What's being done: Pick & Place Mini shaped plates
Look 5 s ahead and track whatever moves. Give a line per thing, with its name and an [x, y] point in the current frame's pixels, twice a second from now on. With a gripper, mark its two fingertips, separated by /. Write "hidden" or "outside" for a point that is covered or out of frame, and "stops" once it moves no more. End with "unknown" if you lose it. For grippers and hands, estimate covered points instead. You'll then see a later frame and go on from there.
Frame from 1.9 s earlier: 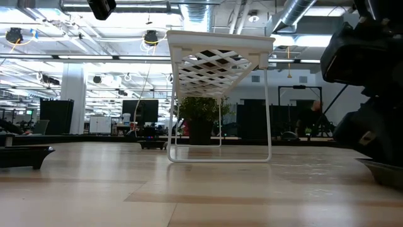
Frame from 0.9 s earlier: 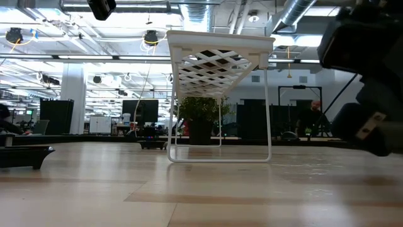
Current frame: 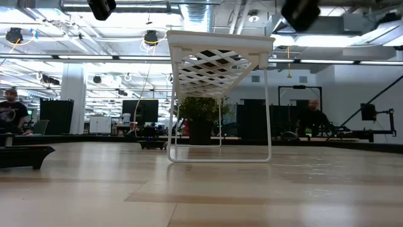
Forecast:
black rectangular mini plate: hidden hidden [217, 42] [214, 52] [213, 57] stops
robot's left gripper: outside outside outside outside outside outside [139, 19]/[135, 7] [135, 78]/[133, 77] [140, 123]/[139, 123] [147, 152]/[145, 155] [147, 158]/[145, 162]
robot's right gripper: outside outside [215, 29]/[215, 29] [218, 38]/[218, 38] [218, 37]/[218, 38] [218, 27]/[217, 37] outside outside outside/[260, 2] [259, 4]/[261, 9] [259, 5]/[261, 9]

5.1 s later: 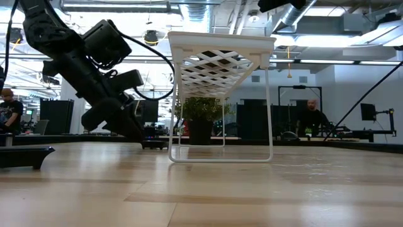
black square mini plate: [153, 144] [153, 144] [153, 144] [153, 144] [153, 144] [153, 143] [153, 138] [143, 123] [132, 82] [150, 12] [202, 3]
robot's left gripper: [147, 157]/[146, 162] [150, 155]/[147, 160] [150, 156]/[149, 159] [150, 157]/[149, 159] [149, 164]/[145, 170] [149, 166]/[147, 169] [148, 164]/[148, 164] [136, 142]/[135, 142] [124, 106]/[123, 106] [137, 30]/[137, 29] [205, 8]/[205, 8]
robot's right gripper: [259, 5]/[261, 9] [259, 4]/[261, 8] [259, 4]/[261, 8] [260, 4]/[261, 8] [260, 4]/[261, 8] [260, 4]/[261, 8] [260, 4]/[261, 8] [260, 3]/[261, 8] [269, 18]/[270, 22] [288, 17]/[286, 20] [305, 12]/[300, 15]

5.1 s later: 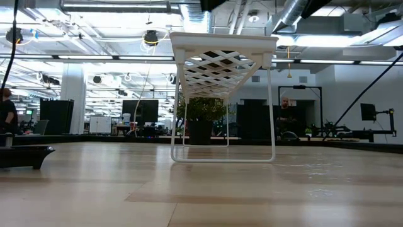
black square mini plate: [213, 1] [218, 4] [222, 26] [222, 33] [219, 41] [215, 55] [211, 69] stops
robot's left gripper: [211, 13]/[212, 13] [213, 25]/[213, 25] [220, 51]/[220, 51] [218, 61]/[218, 61] [215, 71]/[215, 71] [213, 73]/[213, 74] [212, 57]/[213, 59] [159, 30]/[155, 25] [29, 86]/[28, 72] [34, 135]/[37, 123] [34, 152]/[37, 142]

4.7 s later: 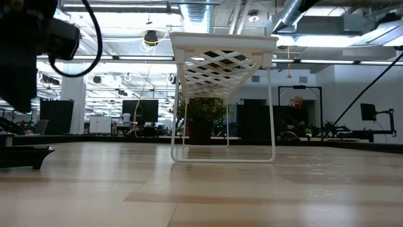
robot's left gripper: [34, 148]/[39, 138] [33, 161]/[36, 152] [21, 194]/[23, 188] [6, 198]/[4, 191] [1, 198]/outside [5, 193]/[5, 192] [20, 191]/[19, 185] [29, 192]/[29, 186] [28, 194]/[28, 187] [27, 199]/[28, 193] [22, 199]/[23, 194]

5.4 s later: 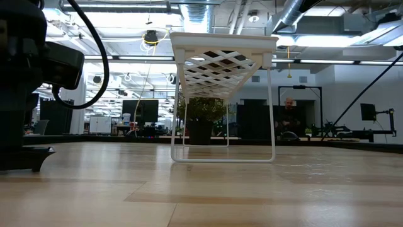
black footed mini plate: [17, 159] [20, 144] [38, 75] [69, 3] [192, 4] [204, 28] [208, 37] [208, 40] [207, 46] [208, 50] [208, 50]
robot's left gripper: [24, 195]/[24, 195] [22, 184]/[22, 184] [53, 113]/[53, 112] [91, 35]/[91, 35] [167, 37]/[167, 37] [203, 46]/[203, 46] [209, 55]/[209, 55] [209, 56]/[209, 56] [210, 56]/[210, 56] [209, 57]/[211, 53] [204, 66]/[207, 61]
robot's right gripper: [304, 8]/[300, 12] [304, 8]/[300, 12] [305, 9]/[301, 12] [305, 9]/[301, 12] [305, 9]/[300, 12] [306, 13]/[301, 16] [307, 16]/[301, 18] stops

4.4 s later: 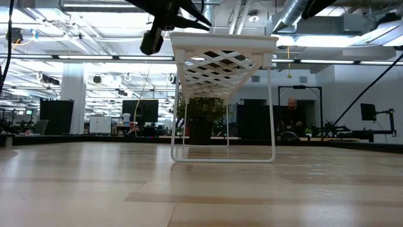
robot's left gripper: [210, 56]/[211, 54] [207, 61]/[210, 55] [196, 61]/[196, 61] [189, 72]/[189, 72] [191, 81]/[191, 80] [198, 72]/[198, 72] [206, 60]/[206, 60] [197, 74]/[197, 74] [206, 58]/[206, 58] outside outside
robot's right gripper: [307, 17]/[302, 19] [308, 16]/[303, 19] [308, 17]/[303, 19] [308, 16]/[303, 19] [308, 16]/[303, 19] [307, 15]/[302, 18] [307, 16]/[302, 18] [307, 15]/[302, 18] [307, 16]/[302, 18] outside outside

